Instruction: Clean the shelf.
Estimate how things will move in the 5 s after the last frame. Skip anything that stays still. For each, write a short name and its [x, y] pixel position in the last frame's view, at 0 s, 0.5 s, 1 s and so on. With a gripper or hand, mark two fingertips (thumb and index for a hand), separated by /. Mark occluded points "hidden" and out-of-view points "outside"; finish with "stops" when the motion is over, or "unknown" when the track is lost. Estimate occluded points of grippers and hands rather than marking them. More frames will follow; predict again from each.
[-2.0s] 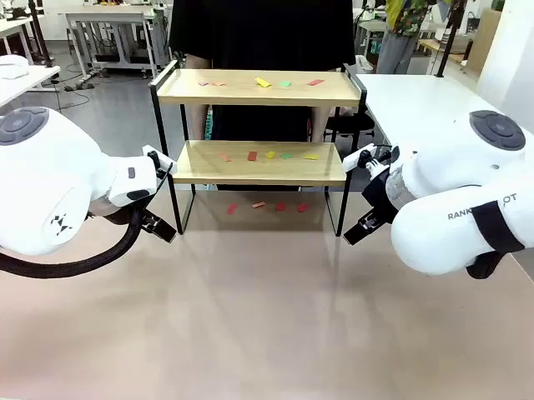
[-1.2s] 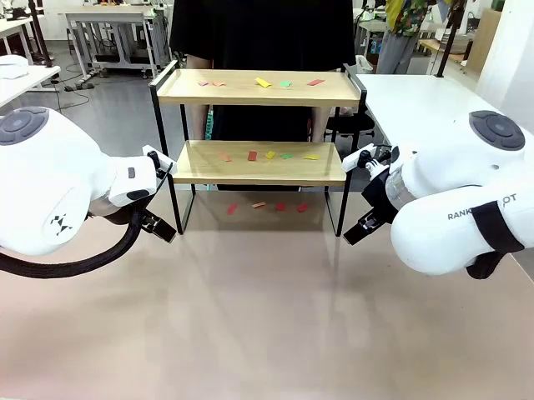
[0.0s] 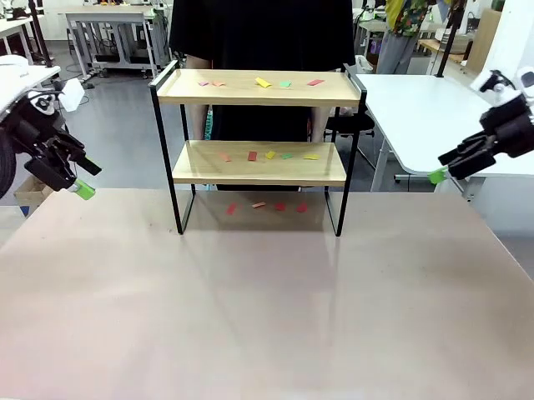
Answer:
turquoise duster: [210, 127] [210, 127] [210, 127] [210, 127] [210, 127] [210, 127] [210, 127] [210, 127] [204, 122] [170, 101] [143, 83]
left gripper: [91, 196]/[99, 172] [86, 189]/[94, 167] [80, 180]/[89, 160] [72, 166]/[87, 145] [71, 158]/[88, 139] [71, 151]/[88, 132] [63, 143]/[82, 124] stops
right gripper: [430, 179]/[440, 160] [443, 169]/[449, 149] [460, 161]/[461, 141] [494, 165]/[483, 144] [500, 157]/[488, 137] [507, 150]/[493, 130] [513, 143]/[498, 122] stops
hand on the left: [210, 165]/[204, 177] [210, 165]/[204, 177] [210, 165]/[204, 177] [210, 165]/[204, 177] [210, 165]/[204, 177] [210, 165]/[204, 177] [210, 165]/[204, 177] [210, 165]/[203, 177] [202, 157]/[195, 169] [164, 115]/[154, 132] [133, 82]/[121, 102]

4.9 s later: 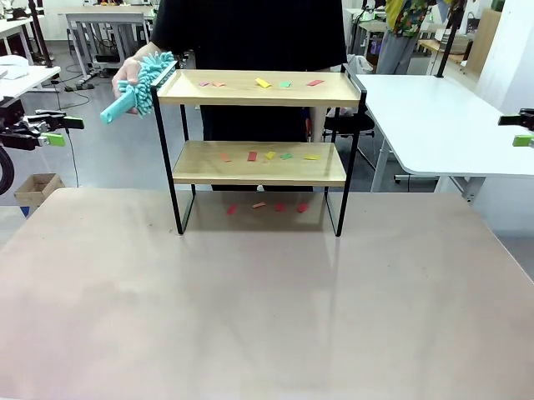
turquoise duster: [143, 83] [143, 83] [144, 82] [144, 82] [144, 82] [140, 82] [140, 82] [140, 82] [140, 82] [140, 84] [136, 92]
left gripper: [64, 141]/[83, 124] [64, 141]/[84, 124] [58, 120]/[76, 103] [76, 88]/[84, 79] [96, 80]/[99, 75] [110, 97]/[113, 89] [114, 106]/[118, 95] [123, 115]/[128, 102] [119, 117]/[123, 105] [110, 116]/[113, 106] [106, 118]/[110, 109]
hand on the left: [133, 82]/[122, 102] [132, 82]/[120, 102] [133, 82]/[123, 102] [133, 82]/[123, 102] [132, 82]/[122, 102] [127, 81]/[119, 102] [128, 81]/[120, 102] [128, 81]/[120, 102] [127, 80]/[120, 102] [131, 81]/[122, 102] [148, 102]/[137, 120]

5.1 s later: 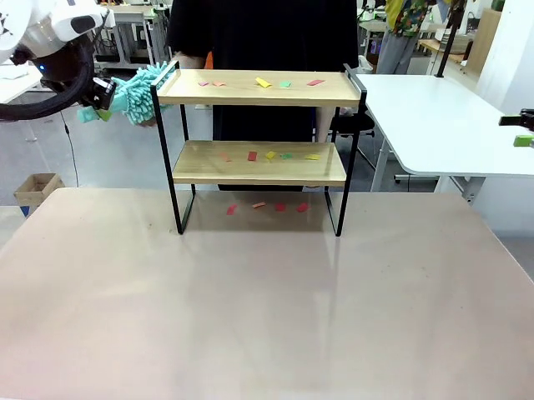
turquoise duster: [135, 94] [132, 98] [107, 124] [68, 188] [57, 234] [64, 262] [62, 265] [62, 265] [63, 265] [67, 264] [142, 212]
left gripper: [106, 119]/[109, 110] [99, 121]/[102, 112] [63, 124]/[67, 114] outside outside outside outside outside outside outside outside
hand on the left: [152, 107]/[140, 124] [215, 161]/[208, 174] [214, 165]/[208, 177] [214, 165]/[208, 177] [214, 165]/[208, 177] [221, 143]/[214, 154] [254, 56]/[246, 64] [276, 63]/[268, 72] [274, 65]/[269, 72] [273, 66]/[269, 72] [264, 55]/[260, 64]
hand on the right: [309, 173]/[310, 187] [308, 173]/[309, 187] [307, 173]/[308, 187] [307, 173]/[308, 187] [307, 173]/[308, 186] [307, 173]/[308, 186] [304, 172]/[306, 184] [302, 170]/[304, 183] [297, 168]/[301, 180] [298, 168]/[302, 180] [305, 171]/[307, 183]

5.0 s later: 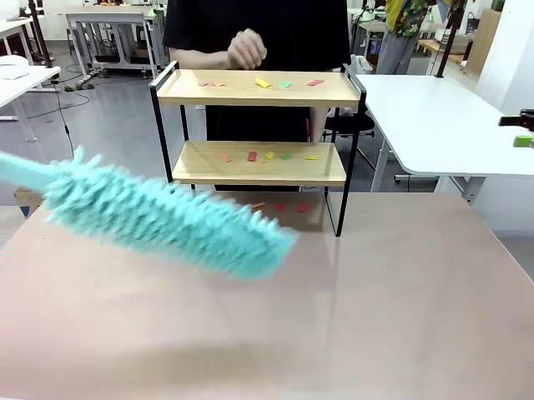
turquoise duster: [142, 212] [243, 76] [283, 18] [292, 5] [322, 20] [339, 37] [350, 54] [345, 66] [341, 76] [338, 78] [310, 78]
purple paper scrap: [204, 84] [204, 84] [204, 84] [204, 84] [204, 84] [204, 84] [204, 84] [204, 84] [204, 84] [204, 84] [202, 96]
orange paper scrap: [219, 84] [219, 84] [219, 84] [219, 84] [219, 84] [219, 84] [219, 84] [219, 84] [219, 84] [219, 84] [208, 87]
yellow paper scrap: [263, 82] hidden [263, 82] [263, 82] [263, 82] [263, 82] [263, 82] [263, 82] [263, 82] [263, 82] [246, 89]
red paper scrap: [315, 82] hidden [315, 82] [315, 82] [315, 82] [315, 82] [315, 82] [315, 82] [315, 82] [313, 82] [285, 90]
left gripper: outside [128, 62]/[132, 51] [189, 27]/[182, 25] [230, 17]/[217, 20] [314, 38]/[305, 38] [343, 58]/[344, 58] [355, 78]/[366, 78] [352, 92]/[363, 92] [349, 105]/[360, 105] [345, 109]/[356, 109] [314, 108]/[321, 108]
hand on the left: [264, 55]/[260, 64] [220, 143]/[214, 155] [213, 164]/[207, 176] stops

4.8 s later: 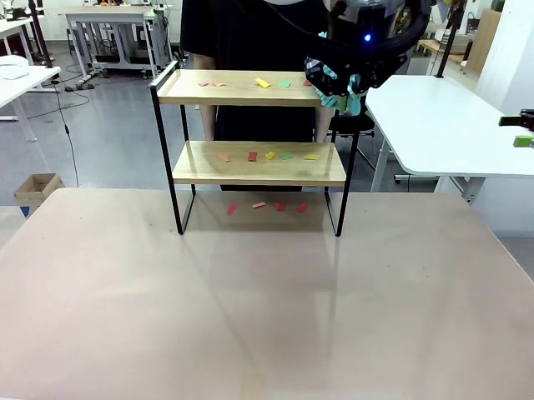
turquoise duster: [335, 80] [272, 76] [208, 72] [170, 62] [170, 44] [179, 20] [204, 35] [215, 88] [115, 188] [35, 266] [33, 262]
purple paper scrap: [204, 84] [200, 113] [197, 142] [198, 160] [207, 159] [214, 159] stops
orange paper scrap: [219, 84] [193, 91] [167, 98] [153, 121] [157, 168] [160, 205] stops
yellow paper scrap: [263, 82] [220, 99] [176, 116] [147, 150] [140, 208] [133, 255] stops
green paper scrap: [285, 84] hidden hidden hidden hidden [173, 207] stops
red paper scrap: [311, 82] [245, 102] [180, 122] [138, 150] [133, 189] [128, 220] stops
left gripper: [342, 111]/[353, 111] [272, 103]/[274, 102] [202, 95]/[196, 94] [160, 84]/[149, 83] [160, 67]/[150, 67] [161, 42]/[153, 42] [117, 58]/[115, 49] [90, 99]/[93, 88] outside outside outside

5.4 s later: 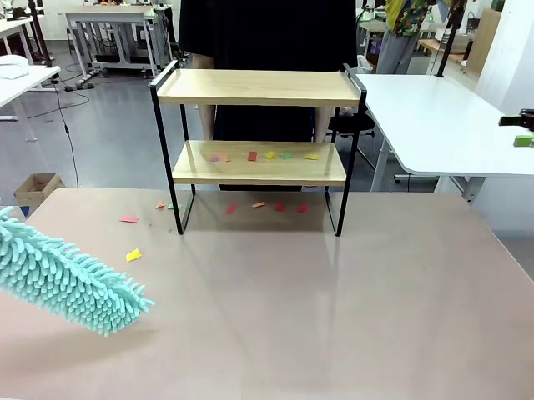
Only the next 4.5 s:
turquoise duster: [32, 265] [32, 265] [32, 265] [32, 265] [32, 265] [50, 254] [137, 224] [236, 197] [260, 175] [284, 152]
left gripper: outside outside outside outside outside outside outside [115, 166]/[117, 154] [170, 164]/[166, 157] [224, 162]/[214, 159]
hand on the right: [306, 173]/[308, 185] [286, 156]/[290, 167] [266, 139]/[271, 149] [265, 137]/[268, 145] [266, 136]/[268, 145] [266, 136]/[268, 145] [266, 137]/[268, 145] [267, 137]/[269, 145] outside outside

